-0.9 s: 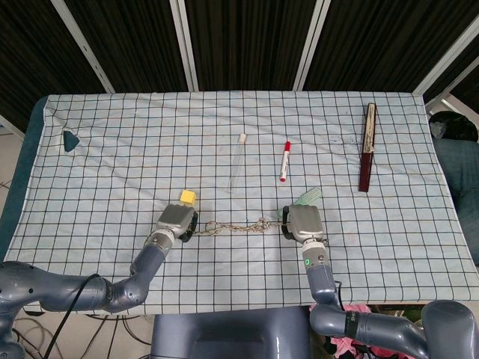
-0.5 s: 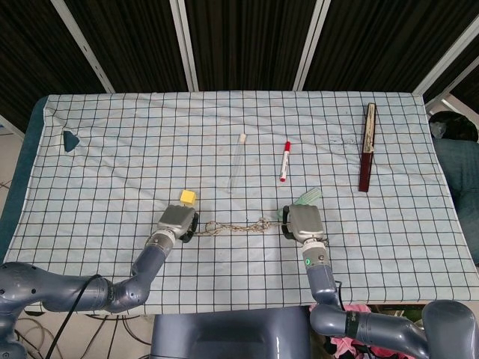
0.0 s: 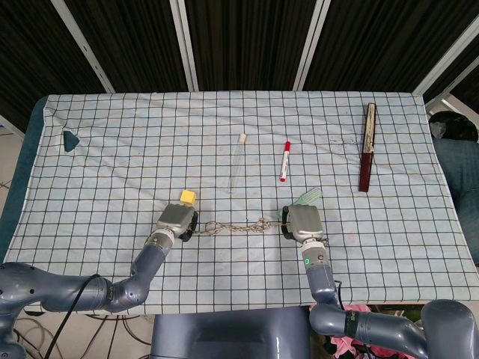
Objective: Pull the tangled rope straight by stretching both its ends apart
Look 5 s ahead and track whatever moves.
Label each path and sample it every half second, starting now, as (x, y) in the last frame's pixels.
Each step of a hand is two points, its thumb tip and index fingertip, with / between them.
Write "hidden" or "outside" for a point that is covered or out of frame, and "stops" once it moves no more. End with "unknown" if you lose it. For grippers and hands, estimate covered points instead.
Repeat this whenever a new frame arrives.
braided beige rope: (237, 228) (237, 224) (237, 213) (238, 201) (240, 201) (246, 205) (249, 206) stops
yellow cube: (188, 198) (188, 198) (188, 198) (188, 198) (188, 198) (186, 199) (181, 198) stops
left hand: (191, 232)/(193, 228) (189, 227)/(191, 224) (169, 211)/(172, 208) (150, 198)/(152, 194) (139, 194)/(141, 190) (132, 192)/(133, 189) (121, 191)/(122, 188) (115, 197)/(117, 194) (114, 204)/(116, 200) (115, 210)/(118, 201) (120, 216)/(123, 187)
right hand: (283, 227)/(284, 222) (287, 224)/(288, 219) (307, 216)/(308, 211) (331, 208)/(332, 203) (350, 205)/(351, 201) (362, 205)/(364, 201) (376, 205)/(377, 201) (379, 208)/(382, 204) (377, 213)/(379, 209) (371, 221)/(373, 212) (370, 228)/(375, 199)

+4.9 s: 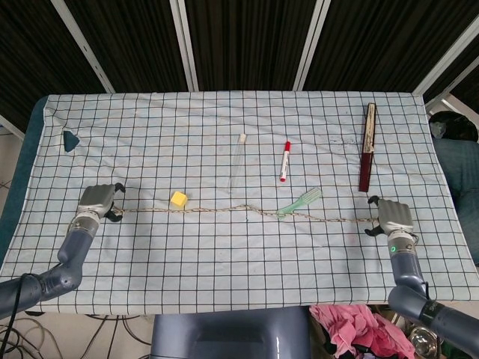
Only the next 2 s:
left hand: (121, 218)/(124, 191) (114, 207)/(116, 172) (88, 221)/(84, 178) (50, 258)/(40, 212) (45, 271)/(36, 224)
right hand: (365, 230)/(369, 202) (388, 221)/(398, 186) (394, 233)/(405, 191) (381, 262)/(389, 215) (380, 264)/(388, 217)

